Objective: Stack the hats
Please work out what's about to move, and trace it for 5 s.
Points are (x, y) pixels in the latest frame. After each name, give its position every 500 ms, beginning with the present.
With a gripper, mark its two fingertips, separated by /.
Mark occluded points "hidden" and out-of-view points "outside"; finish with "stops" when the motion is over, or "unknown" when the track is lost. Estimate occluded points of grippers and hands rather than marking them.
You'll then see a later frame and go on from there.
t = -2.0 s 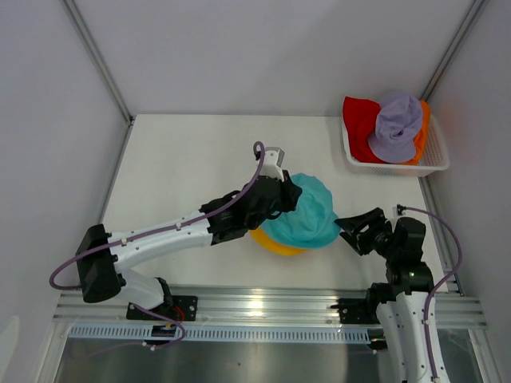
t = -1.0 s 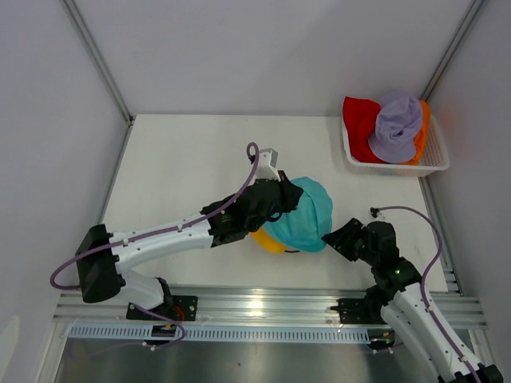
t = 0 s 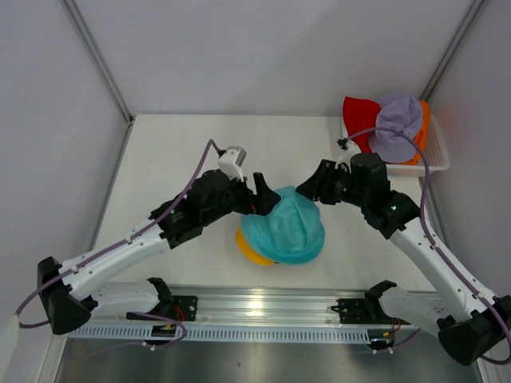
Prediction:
teal bucket hat: (283, 227) (283, 228) (285, 228) (294, 228) (297, 222) (297, 217) (300, 215) (302, 215) (307, 217) (304, 218) (309, 217)
yellow hat: (274, 231) (275, 231) (276, 231) (287, 229) (291, 223) (289, 219) (292, 218) (298, 219) (304, 219) hidden hidden
robot's left gripper: (254, 192)/(279, 197) (230, 217)/(252, 220) (240, 253)/(257, 249) (251, 240)/(263, 236) (267, 227)/(268, 227) (264, 225)/(264, 225) (245, 232)/(258, 236) (280, 239)/(296, 243) (287, 238)/(287, 238) (286, 238)/(286, 238) (296, 240)/(296, 240)
robot's right gripper: (297, 188)/(306, 190) (281, 191)/(291, 189) (267, 203)/(275, 201) (272, 192)/(275, 192) (283, 177)/(288, 178) (283, 168)/(288, 170) (288, 165)/(293, 167) (289, 165)/(295, 167) (290, 166)/(296, 168) stops

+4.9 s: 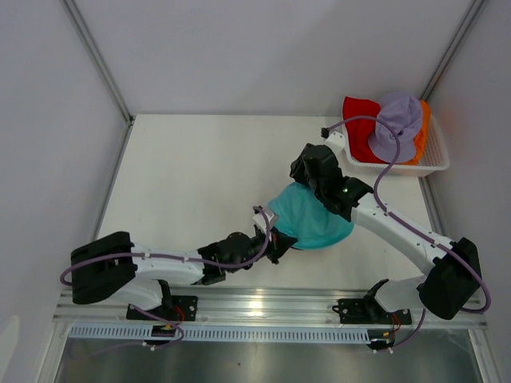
teal bucket hat: (310, 217) (306, 219) (312, 221) (318, 223) stops
yellow hat: hidden (298, 219) (303, 221) (308, 222) (309, 222) (308, 222) (311, 222) (315, 224) hidden hidden hidden
robot's left gripper: (296, 239)/(296, 239) (287, 245)/(287, 245) (253, 223)/(272, 246) (256, 197)/(276, 205) (262, 212)/(281, 217) (270, 210)/(283, 209) (280, 210)/(280, 210) (277, 223)/(277, 223) (275, 220)/(281, 222) (243, 160)/(269, 169) (219, 160)/(249, 166)
robot's right gripper: (294, 165)/(299, 167) (293, 165)/(299, 167) (290, 172)/(310, 176) (316, 133)/(347, 137) (349, 187)/(377, 198) (348, 198)/(361, 204) (345, 197)/(356, 202) (344, 198)/(355, 204) (353, 194)/(377, 211) (397, 144)/(418, 164) (403, 129)/(418, 144)

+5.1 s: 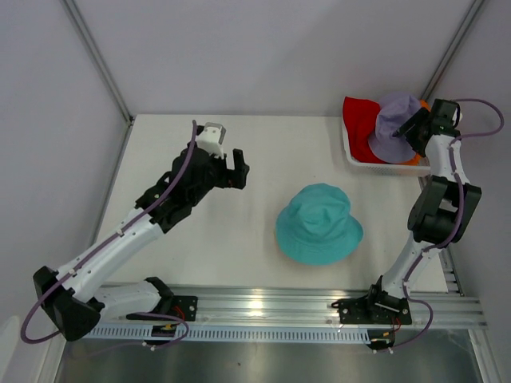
lavender bucket hat: (396, 128) (400, 123) (420, 52) (344, 118) (317, 176) (309, 204) (303, 208) (301, 209) (301, 209) (300, 207) (307, 196)
robot's left gripper: (218, 161)/(247, 166) (225, 148)/(254, 154) (237, 144)/(264, 151) (231, 158)/(256, 161) (219, 167)/(244, 166) (231, 173)/(253, 172) (277, 183)/(291, 195) (281, 188)/(296, 200) (283, 188)/(298, 201) (275, 183)/(294, 193) (249, 176)/(272, 178)
robot's right gripper: (401, 134)/(415, 147) (413, 131)/(413, 131) (441, 59)/(441, 59) (342, 112)/(342, 112) (339, 168)/(339, 168) (331, 189)/(336, 192) (342, 185)/(358, 193) (337, 181)/(347, 189) (331, 181)/(339, 189) (328, 183)/(328, 183) (337, 177)/(337, 177)

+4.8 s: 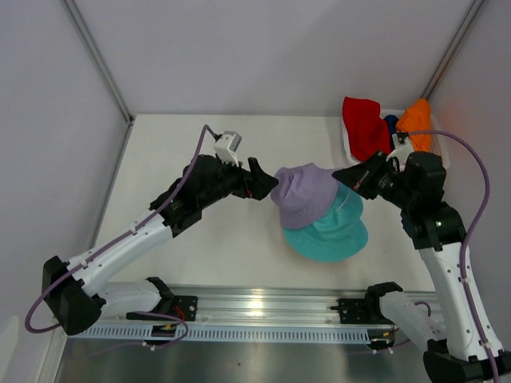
lavender bucket hat: (306, 195) (310, 198) (323, 207) (326, 215) (325, 215) (325, 214) (324, 214) (321, 213) stops
robot's left gripper: (254, 175)/(277, 180) (244, 206)/(262, 197) (257, 196)/(273, 187) (264, 186)/(281, 179) (272, 186)/(289, 182) (276, 185)/(293, 185) (275, 187)/(292, 188) (276, 187)/(292, 188) (266, 199)/(284, 198) (271, 207)/(283, 202) (281, 219)/(291, 213)
robot's right gripper: (335, 173)/(335, 173) (340, 181)/(340, 181) (356, 202)/(356, 202) (365, 229)/(366, 229) (359, 233)/(362, 235) (365, 186)/(382, 203) (366, 199)/(375, 213) (361, 204)/(361, 204) (363, 216)/(363, 216) (358, 222)/(358, 222) (355, 222)/(355, 222)

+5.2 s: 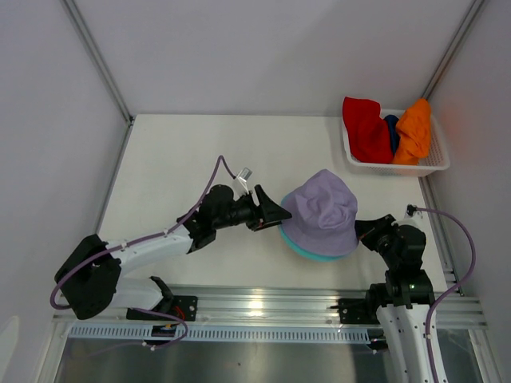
robot's left gripper: (281, 220)/(291, 214) (282, 223)/(291, 217) (285, 224)/(294, 218) (286, 221)/(293, 216) (283, 217)/(290, 213) (277, 211)/(285, 207) (283, 216)/(290, 212) (287, 214)/(291, 211) (285, 211)/(285, 211) (283, 224)/(283, 224) (274, 238)/(274, 238)
robot's right gripper: (355, 222)/(355, 222) (355, 222)/(355, 222) (355, 222)/(355, 222) (355, 222)/(355, 222) (355, 223)/(355, 223) (355, 223)/(355, 223) (355, 223)/(355, 223) (355, 223)/(355, 223) (355, 226)/(355, 226) (350, 230)/(350, 230) (348, 226)/(358, 235)

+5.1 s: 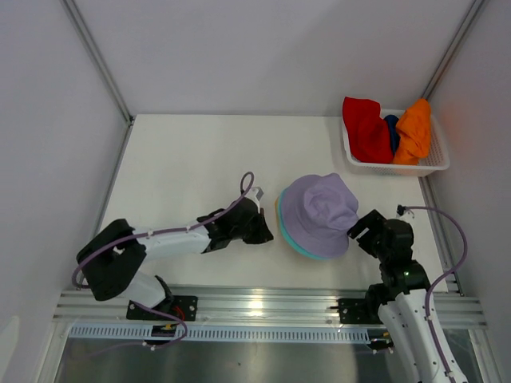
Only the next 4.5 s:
teal bucket hat: (316, 219) (316, 217) (318, 216) (324, 214) stops
lavender bucket hat: (319, 215) (319, 214) (321, 213) (326, 210) stops
red hat: (366, 131) (366, 131) (366, 131) (366, 131) (367, 131) (371, 126) (388, 86) (377, 125) (359, 160) (348, 172)
robot's left gripper: (272, 236)/(272, 236) (266, 181)/(277, 184) (297, 218)/(299, 219) (289, 225)/(292, 227) (237, 187)/(256, 194) (229, 174)/(250, 180) (244, 140)/(268, 149) (263, 131)/(282, 142) (311, 138)/(332, 148) (324, 155)/(325, 156)
robot's right gripper: (348, 224)/(362, 236) (376, 184)/(399, 204) (406, 144)/(426, 167) (394, 112)/(413, 129) (370, 107)/(385, 118) (374, 109)/(374, 109) (413, 37)/(413, 37) (394, 102)/(394, 102) (360, 144)/(360, 144) (352, 148)/(352, 148)

